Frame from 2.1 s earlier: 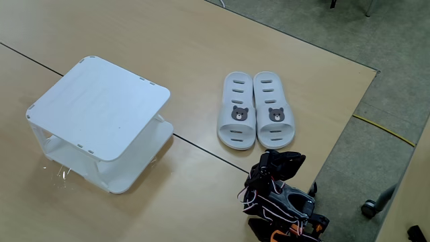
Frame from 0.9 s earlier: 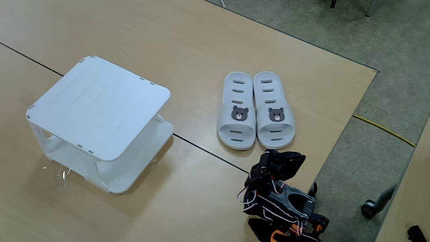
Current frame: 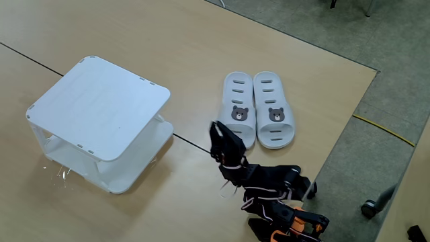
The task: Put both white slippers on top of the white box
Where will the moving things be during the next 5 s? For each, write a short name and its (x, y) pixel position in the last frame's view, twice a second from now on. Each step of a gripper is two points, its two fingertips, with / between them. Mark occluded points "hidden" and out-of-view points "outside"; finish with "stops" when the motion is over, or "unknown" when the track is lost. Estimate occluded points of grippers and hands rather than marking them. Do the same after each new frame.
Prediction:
white slipper with bear face: (237, 111) (237, 111) (237, 111) (237, 111) (237, 111) (235, 106) (232, 101) (232, 101) (230, 83) (241, 38) (167, 67)
black robot gripper: (217, 121)/(212, 122) (191, 138)/(190, 142) (216, 132)/(216, 138) (241, 120)/(242, 135) (238, 111)/(239, 126) (236, 101)/(238, 118) (241, 94)/(241, 112) (236, 93)/(237, 105) (235, 75)/(235, 85) (249, 35)/(247, 44) (187, 67)/(186, 73)

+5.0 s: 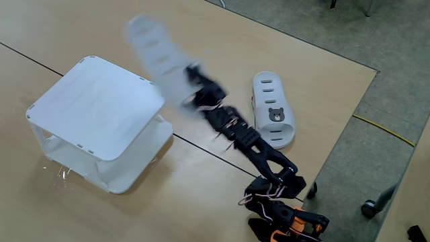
white slipper with bear face: (167, 67) (123, 131) (99, 131) (82, 122) (83, 125) stops
black robot gripper: (187, 67)/(186, 73) (143, 110)/(141, 115) (114, 108)/(113, 114) (95, 99)/(95, 107) (93, 101)/(97, 114) (92, 103)/(98, 122) (98, 106)/(106, 128) (125, 108)/(131, 127) (165, 109)/(165, 120) (204, 110)/(199, 112) (207, 125)/(206, 130)

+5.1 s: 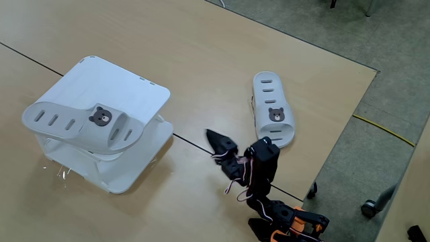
white slipper with bear face: (273, 111) (273, 111) (273, 111) (273, 111) (274, 109) (276, 105) (276, 63) (250, 27) (164, 55) (126, 89) (113, 74)
black robot gripper: (206, 129)/(206, 134) (271, 128)/(270, 141) (275, 121)/(275, 136) (275, 111)/(275, 128) (276, 102)/(276, 118) (278, 95)/(277, 107) (277, 47)/(276, 57) (251, 18)/(250, 29) (169, 51)/(170, 60) (129, 79)/(131, 87) (116, 65)/(118, 74)

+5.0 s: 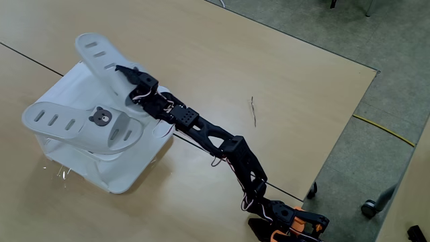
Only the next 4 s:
white slipper with bear face: (113, 74) (117, 81) (121, 89) stops
black robot gripper: (116, 65)/(118, 74) (115, 71)/(119, 80) (114, 77)/(119, 87) (118, 80)/(124, 96) (124, 83)/(130, 106) (133, 91)/(137, 110) (156, 75)/(155, 85) (223, 99)/(226, 101) (285, 141)/(291, 144)

